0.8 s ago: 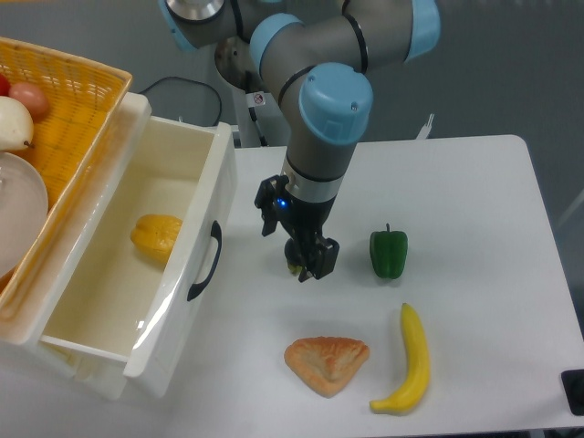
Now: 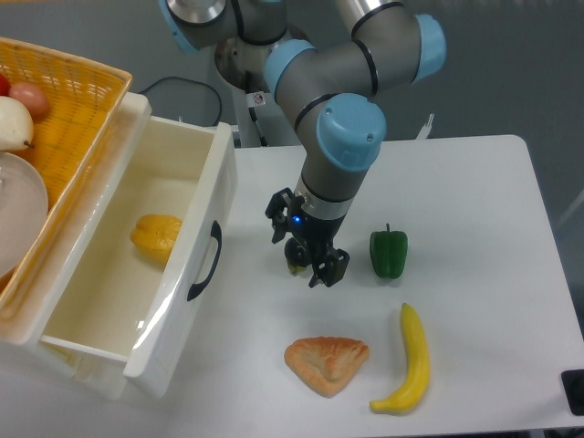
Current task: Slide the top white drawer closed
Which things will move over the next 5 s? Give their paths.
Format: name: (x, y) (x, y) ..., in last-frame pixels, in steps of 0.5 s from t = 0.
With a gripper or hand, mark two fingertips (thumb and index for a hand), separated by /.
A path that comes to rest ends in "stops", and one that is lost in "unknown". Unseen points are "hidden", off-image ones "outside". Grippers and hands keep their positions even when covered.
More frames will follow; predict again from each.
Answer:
white drawer with black handle: (143, 253) (143, 253) (143, 253) (143, 253) (143, 253) (143, 253) (143, 253) (142, 252) (139, 251) (128, 249) (115, 246)
yellow bell pepper: (158, 237) (158, 237) (158, 237) (158, 237) (158, 237) (158, 237) (158, 237) (157, 237) (154, 236) (142, 233) (126, 229)
gripper: (313, 282)/(279, 242) (323, 277)/(284, 242) (339, 275)/(290, 252) (325, 287)/(273, 273) (321, 290)/(269, 277) (300, 301)/(249, 285) (293, 303)/(243, 287) (286, 304)/(236, 286) (282, 303)/(232, 285) (268, 302)/(219, 282) (252, 299)/(204, 278)

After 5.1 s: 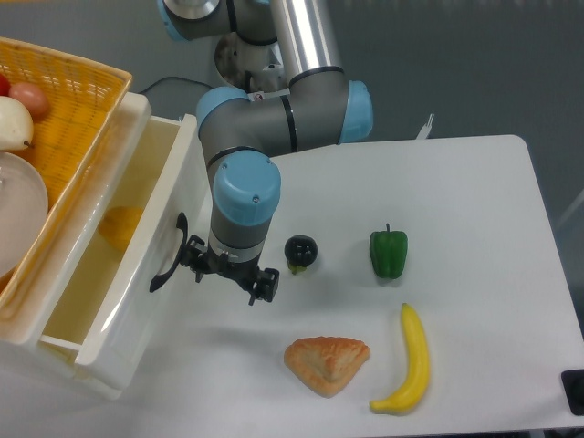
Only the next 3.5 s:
white drawer with black handle: (114, 245) (103, 243) (92, 240) (84, 238) (84, 238) (84, 237) (87, 232) (89, 228)
human hand: outside outside outside outside outside (62, 374)/(95, 331) (69, 370)/(98, 328) (74, 367)/(101, 326)
gripper: (251, 299)/(202, 278) (236, 297)/(188, 274) (224, 293)/(177, 269) (214, 291)/(167, 266) (230, 296)/(181, 272) (296, 289)/(254, 256) (377, 249)/(341, 212) (398, 227)/(367, 186)

